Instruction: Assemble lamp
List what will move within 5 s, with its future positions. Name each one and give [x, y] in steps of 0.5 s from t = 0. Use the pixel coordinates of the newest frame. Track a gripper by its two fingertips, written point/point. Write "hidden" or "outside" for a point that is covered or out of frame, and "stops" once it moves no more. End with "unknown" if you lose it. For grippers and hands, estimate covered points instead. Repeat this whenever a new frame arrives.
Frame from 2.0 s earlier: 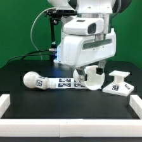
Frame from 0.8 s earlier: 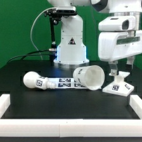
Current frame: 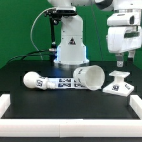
white lamp base: [119, 84] [119, 84] [119, 84] [119, 84] [116, 82] [111, 78] [108, 85] [109, 91] [114, 99] [122, 108] [124, 110]
gripper: [122, 66]/[130, 63] [124, 68]/[130, 65] [120, 76]/[125, 73] [120, 80]/[124, 76] [118, 78]/[122, 75] [113, 72]/[115, 69] [112, 77]/[111, 73] [113, 87]/[110, 81] [116, 99]/[112, 91] [127, 110]/[122, 101] [131, 110]/[126, 101]

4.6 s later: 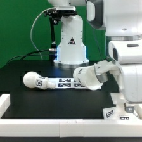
gripper: [129, 110]/[124, 101] [131, 110]/[125, 101] [131, 111]/[124, 99] [103, 75]/[102, 69] [101, 76]/[101, 70] [63, 72]/[71, 67] [66, 72]/[74, 67] [49, 67]/[56, 63] [48, 67]/[55, 63] [35, 68]/[43, 63] [34, 69]/[44, 64]

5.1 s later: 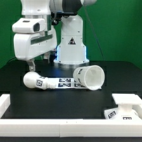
white light bulb: [38, 81] [38, 81] [38, 81] [39, 80] [38, 79] [36, 77] [33, 77] [35, 81] [40, 84] [43, 86] [43, 86]
gripper: [33, 69]/[44, 64] [27, 75]/[35, 69] [28, 79]/[36, 73] [27, 85]/[35, 77] [28, 84]/[35, 78] [27, 82]/[28, 76] [30, 81]/[24, 76] [37, 86]/[23, 81] [45, 90]/[29, 88] [47, 91]/[27, 88] [47, 91]/[27, 88]

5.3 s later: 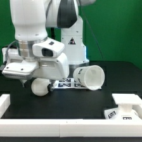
gripper: [47, 90]/[27, 87] [42, 77]/[22, 73] [36, 74]/[27, 69] [34, 75]/[40, 70] [30, 75]/[44, 71] [28, 75]/[52, 72] [31, 75]/[55, 72] [32, 77]/[51, 77] [35, 76]/[53, 75] [32, 72]/[50, 71] [32, 79]/[49, 77]

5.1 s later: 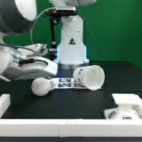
white light bulb: [43, 86] [46, 87] [48, 87] [49, 86] [55, 79] [66, 66] [74, 63] [88, 55] [94, 50] [113, 49] [131, 59]
gripper: [31, 79]/[48, 77] [34, 81]/[52, 78] [38, 86]/[55, 85] [42, 88]/[57, 87] [46, 85]/[61, 83] [58, 68]/[76, 65] [64, 66]/[84, 63] [75, 59]/[98, 55] [87, 46]/[113, 43] [98, 46]/[125, 43] [120, 57]/outside

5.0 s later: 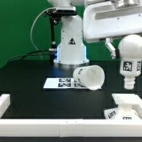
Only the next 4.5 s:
white light bulb: [131, 59] [134, 64] [132, 68] [130, 73] [128, 78] [129, 79] stops
gripper: [120, 57]/outside [121, 62]/outside [121, 65]/outside [119, 71]/outside [117, 76]/[141, 74] [115, 78]/outside [115, 71]/outside [110, 74]/[140, 71] [114, 75]/[139, 73] [116, 73]/[141, 75]

